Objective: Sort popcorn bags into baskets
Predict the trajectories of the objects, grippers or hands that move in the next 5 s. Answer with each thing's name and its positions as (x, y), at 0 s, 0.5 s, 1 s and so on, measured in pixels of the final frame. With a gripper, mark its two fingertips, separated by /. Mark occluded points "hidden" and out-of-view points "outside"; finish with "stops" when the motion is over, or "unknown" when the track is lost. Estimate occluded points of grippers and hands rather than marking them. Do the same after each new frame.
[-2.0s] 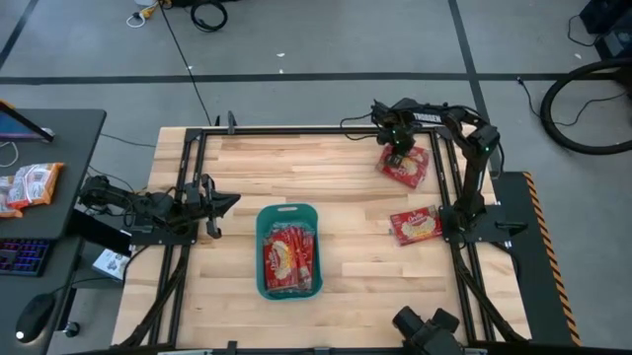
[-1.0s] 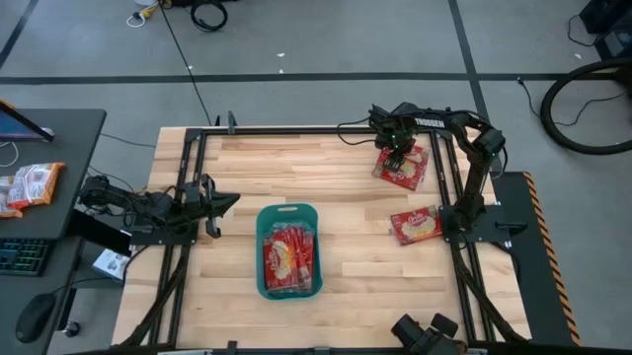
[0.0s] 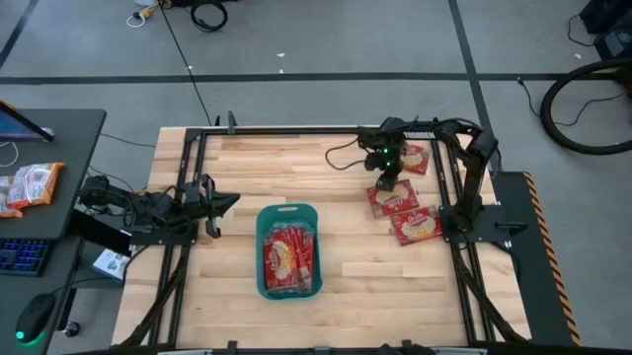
red popcorn bag: (393, 198) (393, 198) (394, 197) (392, 205) (374, 215) (332, 232) (295, 237) stops
red popcorn bag: (416, 226) (416, 226) (416, 226) (416, 233) (417, 236) (417, 236) (417, 236) (417, 236) (417, 236) (417, 236) (399, 239)
robot's right gripper: (390, 187)/(393, 181) (385, 190)/(386, 182) (393, 195)/(391, 186) (389, 192)/(389, 192) (379, 206)/(379, 206) (344, 222)/(344, 222) (296, 228)/(296, 228) (296, 243)/(296, 242) (353, 240)/(353, 238) (415, 230)/(415, 223) (400, 238)/(400, 232)

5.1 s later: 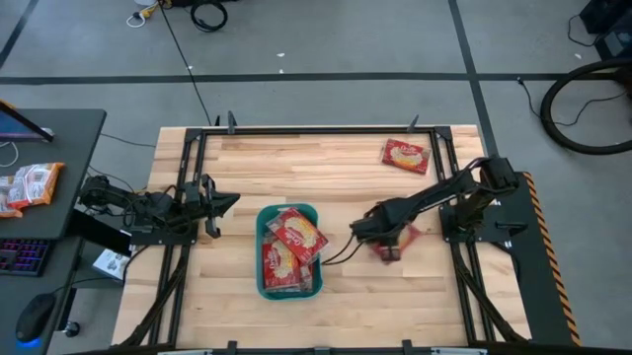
red popcorn bag: (395, 240) (369, 246) (370, 244) (370, 243) (370, 242) (350, 237) (330, 242) (311, 253) (292, 264) (287, 265) (284, 265)
robot's right gripper: (387, 240)/(387, 234) (372, 233)/(373, 227) (375, 223)/(378, 215) (373, 224)/(375, 217) (375, 221)/(376, 221) (354, 224)/(354, 224) (339, 235)/(339, 235) (314, 254)/(314, 254) (289, 249)/(289, 249) (305, 209)/(304, 204) (342, 174)/(343, 169)

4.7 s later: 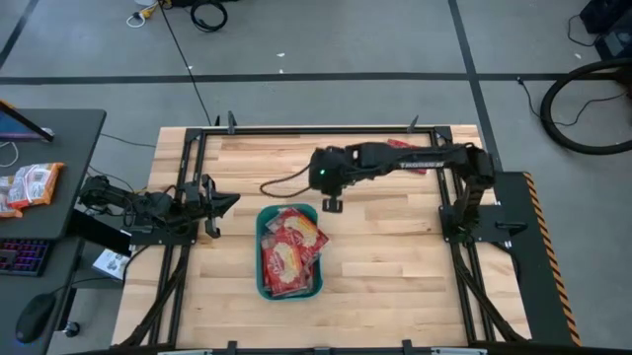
red popcorn bag: (406, 156) (406, 156) (406, 156) (406, 156) (402, 161) (390, 177) (390, 177) (392, 176) (395, 175) (394, 175) hidden
robot's right gripper: (319, 190)/(320, 184) (362, 168)/(363, 163) (389, 163)/(394, 153) (388, 166)/(393, 153) (387, 167)/(388, 167) (368, 189)/(368, 189) (360, 181)/(362, 176) (358, 180)/(364, 170) (370, 181)/(375, 171) (374, 180)/(374, 179) (364, 196)/(364, 196)

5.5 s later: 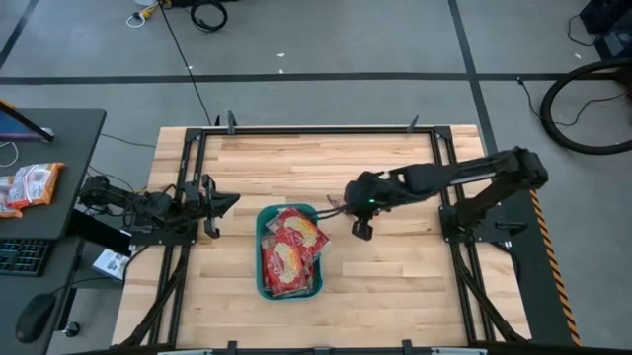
red popcorn bag: hidden (363, 243) (375, 239) (378, 239) (378, 238) (376, 237) (368, 236) (363, 235) stops
robot's left gripper: (238, 196)/(238, 196) (238, 196)/(238, 196) (239, 196)/(239, 196) (239, 196)/(239, 196) (239, 196)/(239, 196) (239, 196)/(239, 196) (240, 200)/(240, 200) (254, 217)/(254, 217) (275, 217)/(276, 219) (283, 216)/(284, 223) (283, 216)/(284, 222)
robot's right gripper: (346, 212)/(346, 212) (326, 226)/(326, 226) (342, 236)/(343, 232) (390, 231)/(392, 220) (393, 227)/(395, 214) (394, 230)/(395, 223) (384, 225)/(384, 225) (380, 230)/(380, 230) (388, 238)/(388, 233) (378, 257)/(379, 246) (389, 259)/(389, 246)

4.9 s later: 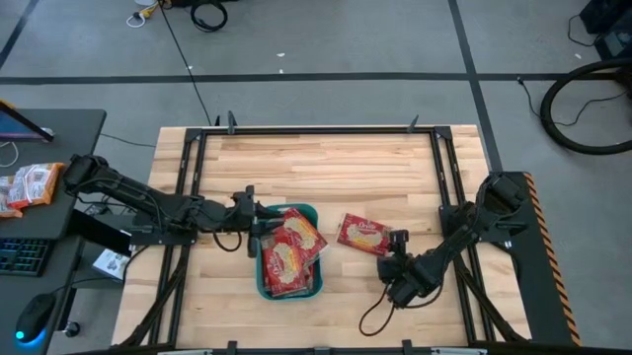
red popcorn bag: (362, 235) (359, 233) (356, 232) (354, 231) (349, 229) (345, 227) (341, 225) (341, 233) (341, 240) (329, 236) (309, 229)
robot's left gripper: (283, 216)/(284, 222) (283, 216)/(284, 222) (283, 218)/(284, 224) (283, 218)/(284, 224) (283, 218)/(283, 225) (284, 219)/(285, 225) (305, 227)/(306, 236) (318, 223)/(319, 237) (325, 222)/(326, 237) (308, 221)/(309, 236) (278, 220)/(279, 232)
robot's right gripper: (386, 259)/(385, 247) (395, 250)/(394, 238) (390, 241)/(388, 230) (379, 242)/(378, 233) (373, 240)/(371, 236) (366, 238)/(366, 238) (360, 236)/(360, 236) (352, 233)/(352, 233) (346, 247)/(346, 247) (337, 237)/(337, 237) (319, 230)/(319, 230)

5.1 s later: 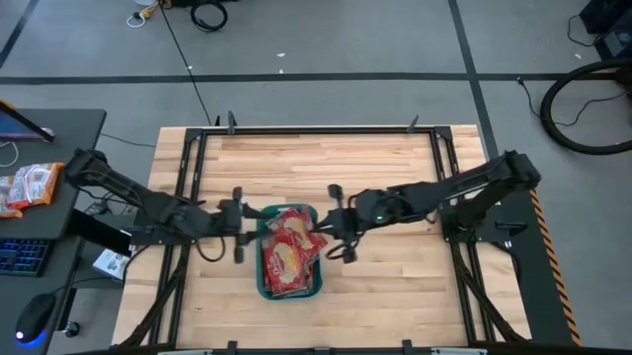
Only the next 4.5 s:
red popcorn bag: (305, 228) (289, 236) (285, 250) (283, 258) (284, 262) (287, 264) (293, 264) (294, 267) (295, 266) (287, 265)
robot's left gripper: (272, 218)/(273, 230) (258, 215)/(258, 227) (258, 215)/(258, 227) (255, 213)/(254, 224) stops
robot's right gripper: (311, 230)/(311, 230) (284, 258)/(284, 258) (281, 275)/(280, 275) (269, 277)/(269, 277) (280, 295)/(280, 294) (276, 288)/(270, 281) (277, 271)/(272, 261) (315, 252)/(312, 241) (345, 256)/(344, 246) (317, 256)/(319, 246)

